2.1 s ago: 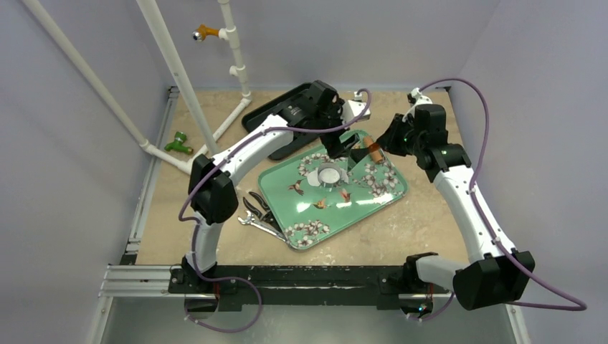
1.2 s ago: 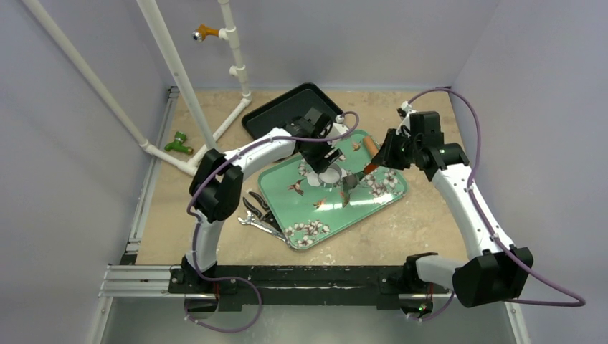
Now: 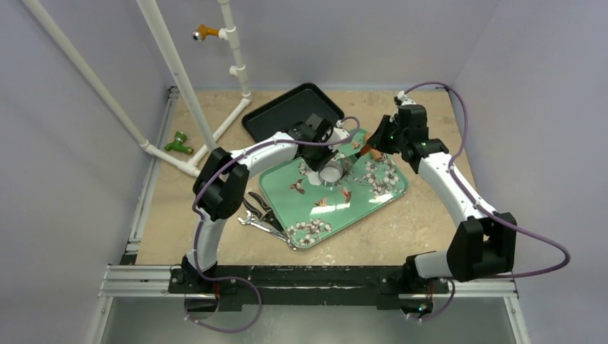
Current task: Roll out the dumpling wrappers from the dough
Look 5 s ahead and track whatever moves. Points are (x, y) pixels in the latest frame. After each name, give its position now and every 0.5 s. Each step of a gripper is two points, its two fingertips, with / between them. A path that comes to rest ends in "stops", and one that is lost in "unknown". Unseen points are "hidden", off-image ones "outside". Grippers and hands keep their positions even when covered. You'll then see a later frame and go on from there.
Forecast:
green floral tray: (333, 190) (333, 190) (333, 190) (332, 191) (332, 191) (332, 191) (332, 191) (334, 192) (341, 194) (353, 199) (354, 200)
metal scraper with orange handle: (359, 155) (353, 145) (352, 143) (351, 142) (352, 141) (361, 141) (370, 141) (375, 139) (377, 139) (378, 141) (380, 144)
metal ring cutter: (331, 172) (330, 174) (329, 175) (328, 176) (328, 177) (328, 177) (328, 177) (329, 177) (337, 181) (350, 186) (351, 186)
round white dough wrapper: (330, 176) (330, 176) (329, 176) (328, 176) (328, 177) (328, 177) (328, 177) (329, 178) (337, 181) (350, 187) (351, 187)
white dough scrap: (314, 179) (314, 179) (314, 179) (313, 179) (313, 180) (313, 180) (313, 180) (314, 181) (322, 185) (335, 192) (336, 193)
robot's left gripper: (320, 166)/(322, 169) (320, 166)/(322, 169) (321, 166)/(323, 169) (319, 164)/(321, 168) (321, 160)/(326, 167) (286, 145)/(297, 155) (267, 155)/(278, 164) (272, 173)/(279, 179) (290, 187)/(296, 192) (306, 173)/(313, 180) (322, 165)/(330, 173)
robot's right gripper: (370, 142)/(373, 142) (363, 127)/(366, 127) (350, 123)/(353, 124) (343, 122)/(346, 122) (356, 125)/(359, 126) (365, 128)/(368, 128) (376, 122)/(380, 122) (383, 119)/(386, 120) (380, 121)/(384, 121) (384, 118)/(388, 118) (389, 121)/(393, 121)

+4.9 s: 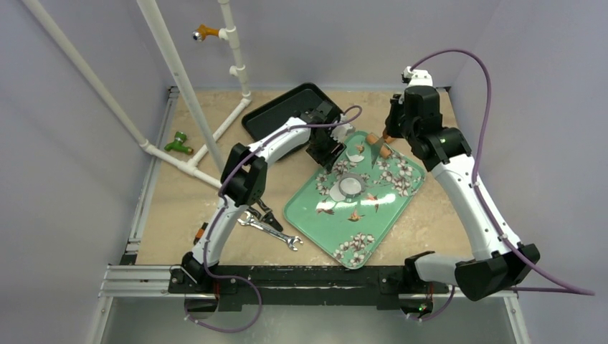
metal scraper with orange handle: (380, 143) (381, 146) (377, 161) (367, 189) (361, 195) (351, 195) (333, 192) (335, 192) (352, 202) (348, 197) (340, 192)
wooden dough roller: (384, 143) (381, 143) (373, 142) (368, 138) stops
robot's left gripper: (321, 163)/(330, 171) (325, 169)/(326, 169) (309, 179)/(310, 179) (313, 179)/(314, 179) stops
robot's right gripper: (389, 120)/(393, 120) (391, 124)/(395, 124) (381, 135)/(384, 135) (373, 174)/(376, 174) (368, 175)/(371, 175) (359, 173)/(362, 173) (338, 169)/(341, 169) (332, 168)/(335, 167) (354, 180)/(357, 179) (351, 168)/(355, 167) (341, 160)/(345, 160)

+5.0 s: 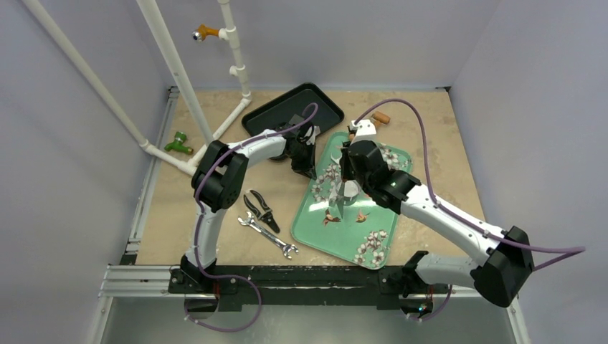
metal scraper with orange handle: (340, 192) (337, 188) (331, 179) (325, 164) (328, 151) (349, 148) (362, 146) (341, 150) (333, 155) (333, 144) (353, 135)
white dough scrap: (334, 198) (334, 196) (333, 191) (326, 179) (324, 171) (333, 169) (333, 167) (336, 166) (342, 160) (343, 159) (347, 159)
robot's right gripper: (342, 161)/(345, 160) (335, 151)/(338, 151) (332, 143)/(336, 143) (322, 128)/(325, 127) (326, 114)/(329, 114) (344, 112)/(347, 112) (366, 109)/(369, 109) (337, 117)/(340, 117) (328, 128)/(331, 128) (330, 118)/(333, 117) (356, 102)/(359, 102)

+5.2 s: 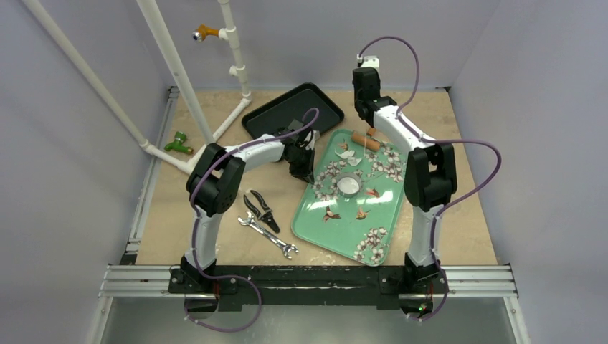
metal scraper with orange handle: (366, 133) (366, 140) (363, 139) (354, 126) (346, 118) (350, 119) (358, 125) (358, 129) (343, 130) (335, 128) (309, 145)
white dough scrap: (350, 158) (350, 158) (350, 157) (346, 146) (340, 142) stops
robot's left gripper: (312, 182)/(313, 182) (312, 182)/(313, 182) (312, 182)/(313, 182) (312, 182)/(313, 182) (311, 181)/(312, 181) (309, 180)/(314, 180) (314, 158)/(324, 162) (347, 112)/(356, 134) (351, 114)/(359, 129) (347, 119)/(349, 124) (319, 141)/(317, 147)
robot's right gripper: (365, 99)/(368, 99) (371, 108)/(375, 108) (359, 116)/(362, 116) (356, 98)/(359, 98) (345, 89)/(348, 89) (352, 80)/(356, 81) (377, 90)/(380, 90) (359, 95)/(363, 96) (356, 95)/(358, 97) (345, 97)/(358, 102) (347, 129)/(366, 131)

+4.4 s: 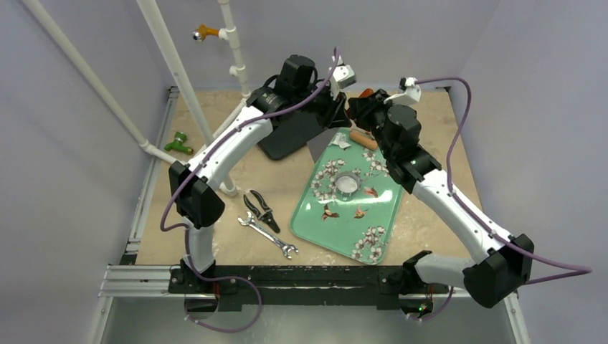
metal scraper with orange handle: (338, 126) (312, 143) (301, 151) (300, 153) (301, 154) (303, 155) (303, 155) (304, 154) (319, 152) (334, 149) (352, 149)
robot's left gripper: (350, 119)/(352, 123) (320, 140)/(319, 146) (317, 152)/(313, 158) (317, 153)/(314, 158) (315, 159)/(312, 165) (317, 160)/(315, 166) (319, 158)/(316, 164) (318, 156)/(316, 162) (317, 156)/(315, 162) (323, 144)/(320, 165) (328, 136)/(334, 151)
robot's right gripper: (350, 98)/(355, 101) (351, 121)/(370, 125) (333, 147)/(346, 146) (321, 160)/(337, 154) (334, 174)/(342, 148) (324, 166)/(330, 146) (325, 162)/(328, 151) (324, 161)/(328, 152) (324, 159)/(327, 153) (333, 155)/(338, 149) (363, 158)/(370, 155)

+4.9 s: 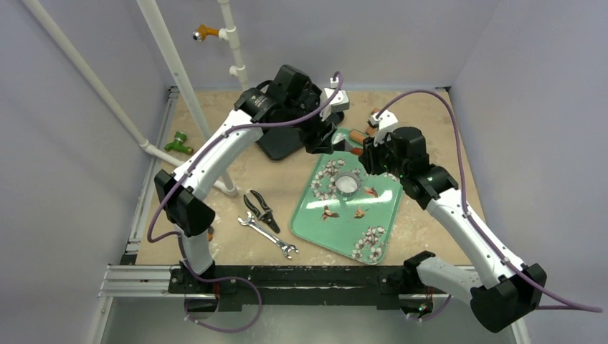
metal scraper with orange handle: (351, 148) (366, 151) (381, 153) (385, 154) (385, 154) (390, 151) (406, 142) (395, 137) (375, 135) (355, 134) (352, 134)
metal ring cutter: (347, 183) (347, 183) (347, 183) (347, 182) (348, 181) (350, 172) (353, 150) stops
robot's left gripper: (328, 134)/(333, 151) (328, 153)/(335, 166) (340, 166)/(348, 178) (342, 170)/(344, 175) (345, 173)/(345, 174) (348, 161)/(349, 162) (350, 135)/(351, 135) (344, 134)/(355, 141) (332, 110)/(338, 122) (351, 120)/(353, 142) (357, 126)/(357, 137)
robot's right gripper: (360, 157)/(367, 154) (385, 162)/(393, 161) (393, 162)/(400, 162) (393, 162)/(401, 162) (394, 162)/(401, 162) (397, 160)/(404, 160) (410, 147)/(419, 147) (407, 147)/(415, 147) (387, 143)/(394, 141) (368, 143)/(374, 141) (364, 142)/(370, 140)

